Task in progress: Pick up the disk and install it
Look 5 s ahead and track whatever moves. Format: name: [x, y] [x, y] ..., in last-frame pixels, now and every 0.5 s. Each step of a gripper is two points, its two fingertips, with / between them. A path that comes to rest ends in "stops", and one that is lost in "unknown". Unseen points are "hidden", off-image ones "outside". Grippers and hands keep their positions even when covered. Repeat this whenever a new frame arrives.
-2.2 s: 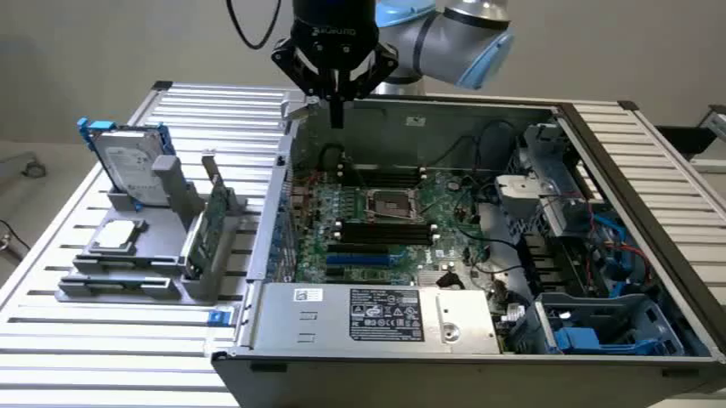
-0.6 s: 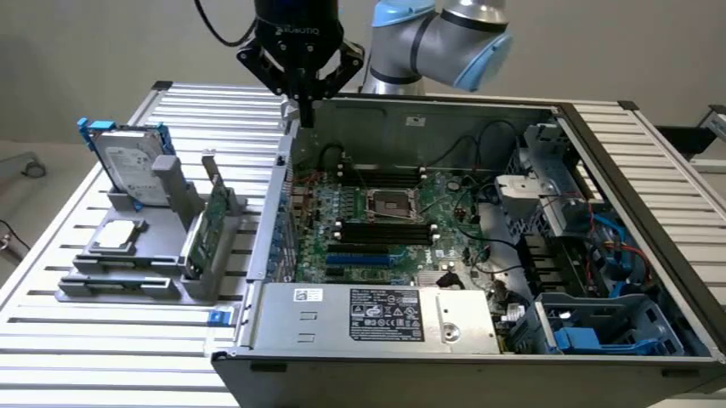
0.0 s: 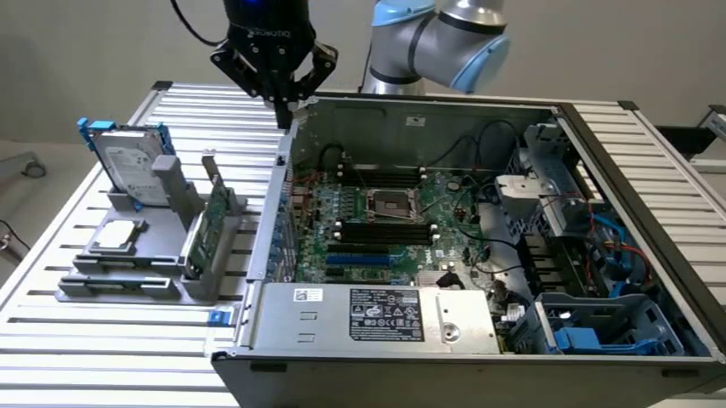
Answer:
gripper: [286, 125]/[286, 125] [269, 128]/[268, 128] [253, 124]/[252, 124] [239, 119]/[238, 119] [225, 114]/[224, 114] [211, 110]/[210, 110] [196, 106]/[196, 106] [179, 104]/[179, 104] [161, 103]/[161, 103] [144, 102]/[143, 102] [128, 101]/[127, 101]

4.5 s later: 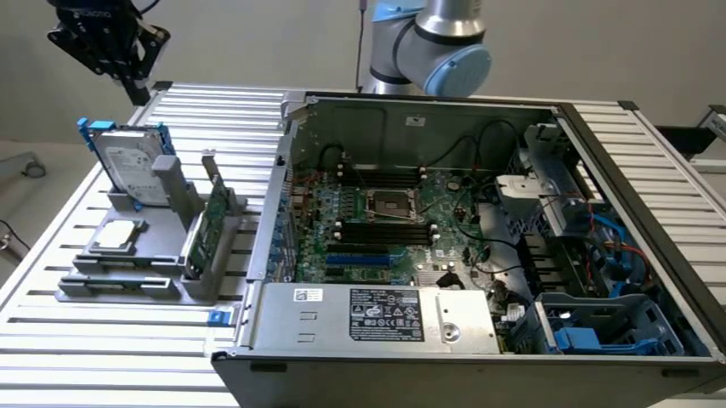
gripper: [144, 102]/[143, 102] [128, 101]/[127, 101] [117, 99]/[117, 99] [110, 98]/[110, 98] [105, 96]/[105, 96] [100, 96]/[100, 96] stops

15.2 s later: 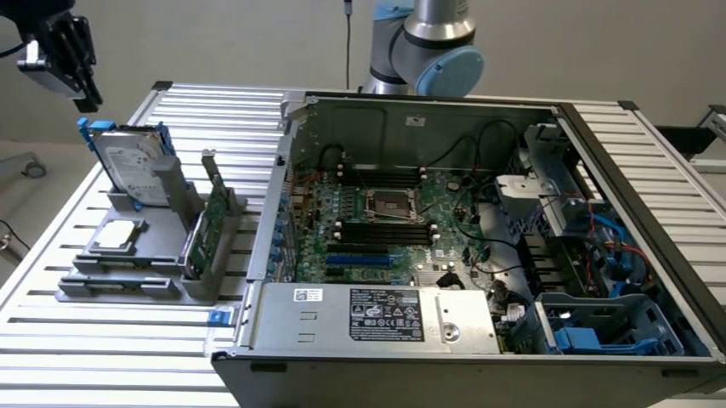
gripper: [94, 106]/[91, 110] [97, 103]/[90, 117] [101, 106]/[91, 123] [104, 111]/[94, 128] [108, 117]/[97, 134] [111, 122]/[99, 139] [113, 128]/[102, 145] [116, 133]/[104, 150] [117, 137]/[105, 154] stops

